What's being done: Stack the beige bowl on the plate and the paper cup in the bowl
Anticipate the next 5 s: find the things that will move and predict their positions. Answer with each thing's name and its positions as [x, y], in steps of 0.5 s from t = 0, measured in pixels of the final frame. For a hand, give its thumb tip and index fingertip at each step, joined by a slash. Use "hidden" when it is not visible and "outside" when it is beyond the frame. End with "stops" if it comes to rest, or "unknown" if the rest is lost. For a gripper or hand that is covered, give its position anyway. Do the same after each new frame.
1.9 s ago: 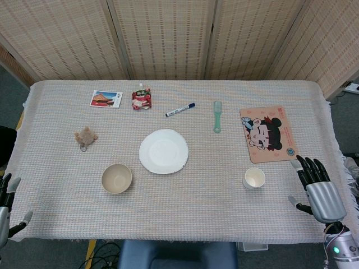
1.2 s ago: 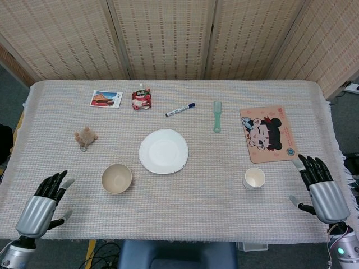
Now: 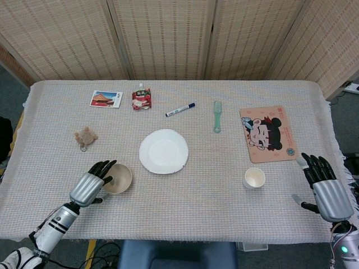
beige bowl: [117, 179] [118, 178] [118, 177] [102, 179] [100, 176] [117, 166] [136, 159] [152, 155] [162, 152] [161, 150] [160, 150]
left robot hand: [109, 194]/[114, 183] [110, 192]/[114, 182] [110, 192]/[113, 182] [106, 192]/[107, 182] [107, 189]/[108, 180] [118, 182]/[122, 173] [134, 175]/[138, 166] [147, 169]/[152, 160] [156, 165]/[162, 156] [158, 165]/[165, 154] [160, 166]/[170, 151]
right robot hand: [293, 195]/[297, 159] [294, 193]/[298, 156] [294, 193]/[298, 156] [293, 194]/[298, 157] [294, 193]/[300, 156] [298, 191]/[304, 154] [304, 189]/[312, 151] [309, 186]/[320, 148] [313, 184]/[325, 145] stops

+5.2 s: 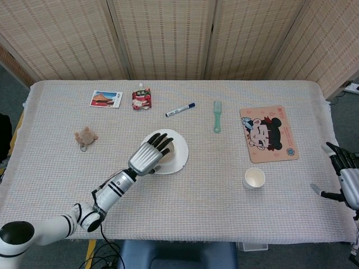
white paper cup: [254, 178] [254, 178] [254, 178] [254, 178] [254, 178] [254, 178] [253, 179] [237, 166] [200, 152] [171, 145] [157, 146]
left robot hand: [160, 166]/[172, 150] [115, 177]/[122, 150] [47, 198]/[39, 166] [29, 208]/[16, 178] [26, 207]/[12, 177] [26, 207]/[12, 177] [27, 206]/[13, 177] [26, 206]/[13, 177] [23, 207]/[9, 178] [20, 209]/[6, 180] [14, 210]/[1, 182]
right robot hand: [311, 184]/[323, 146] [302, 190]/[309, 150] [290, 193]/[292, 155] [278, 191]/[276, 154] [268, 191]/[255, 156] [259, 189]/[246, 163] [256, 188]/[246, 167] [240, 176]/[230, 155] [203, 162]/[193, 141] [175, 154]/[165, 134] [162, 154]/[151, 136]

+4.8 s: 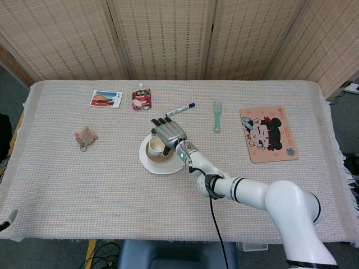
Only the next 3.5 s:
left robot hand: [16, 210]/[1, 182] [11, 211]/[0, 183] [12, 210]/[0, 182] [12, 209]/[0, 182] [12, 208]/[0, 181] [19, 208]/[6, 180] [38, 211]/[31, 182] [45, 211]/[40, 180]
right robot hand: [163, 154]/[151, 135] [162, 155]/[149, 137] [165, 155]/[152, 138] [167, 156]/[154, 139] [169, 157]/[149, 133] [189, 157]/[171, 125] [266, 173]/[265, 136] [289, 191]/[292, 154]

